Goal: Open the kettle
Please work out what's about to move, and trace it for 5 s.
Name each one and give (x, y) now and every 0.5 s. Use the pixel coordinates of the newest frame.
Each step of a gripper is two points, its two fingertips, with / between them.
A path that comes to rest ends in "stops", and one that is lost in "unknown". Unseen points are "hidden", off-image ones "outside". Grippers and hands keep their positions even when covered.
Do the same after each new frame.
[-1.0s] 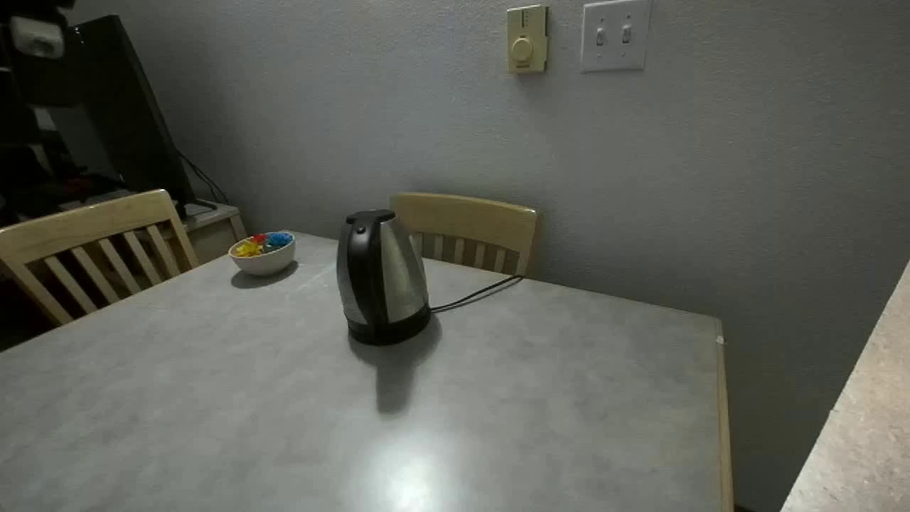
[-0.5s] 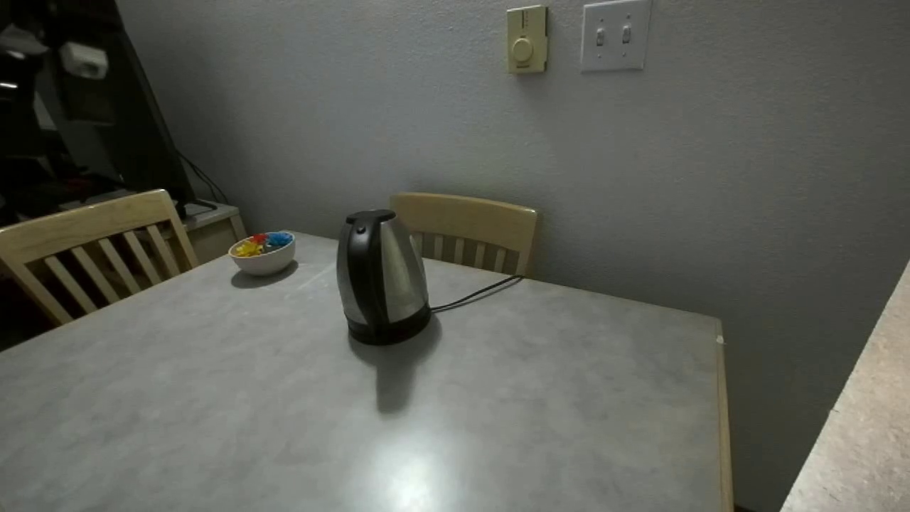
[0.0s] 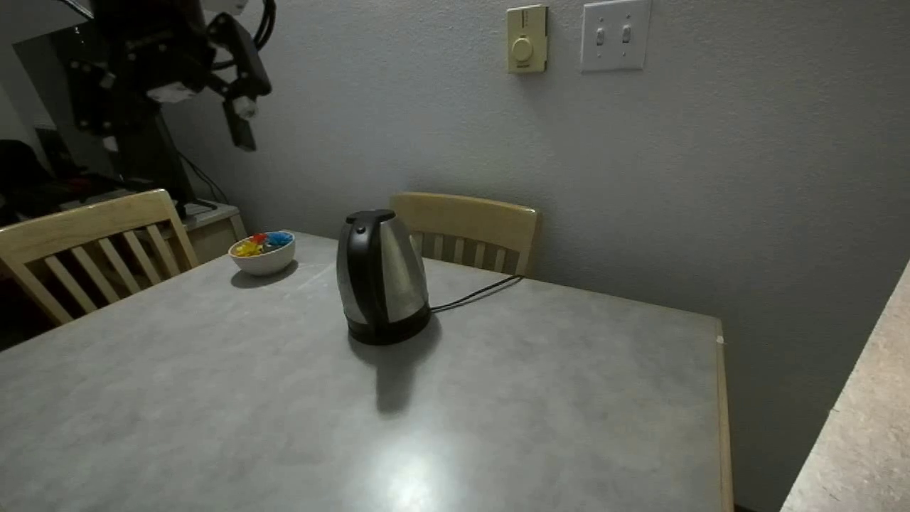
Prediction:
black kettle lid: (371, 216) (371, 216) (371, 216) (371, 216) (371, 216) (371, 216) (368, 205) (364, 195) stops
black robot gripper: (131, 182)/(250, 149) (204, 187)/(300, 159) (277, 193)/(350, 168) (317, 190)/(354, 178) (344, 192)/(352, 191) (349, 216)/(357, 215) (352, 229)/(359, 229) (350, 223)/(357, 223) (346, 168)/(354, 166) (339, 158)/(347, 157) (335, 158)/(349, 156)

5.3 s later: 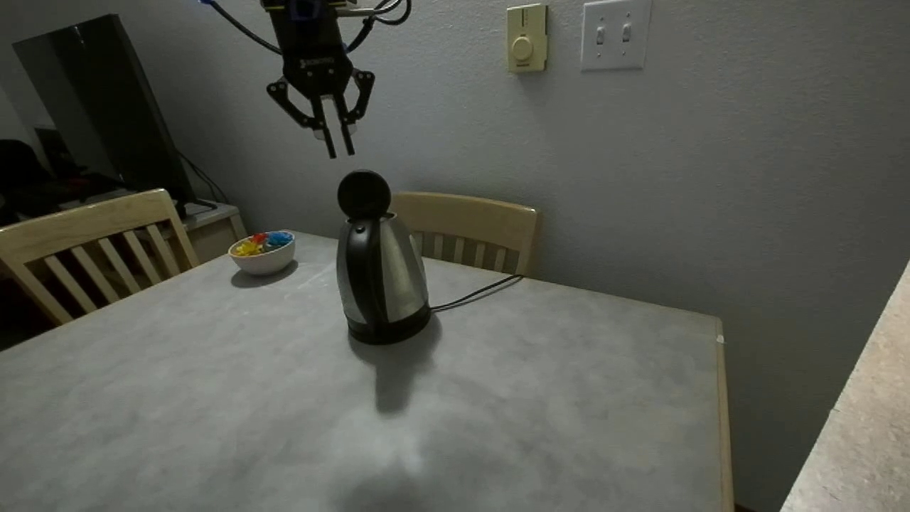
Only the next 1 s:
black robot gripper: (333, 158)/(351, 155) (309, 157)/(364, 148) (288, 155)/(359, 148)

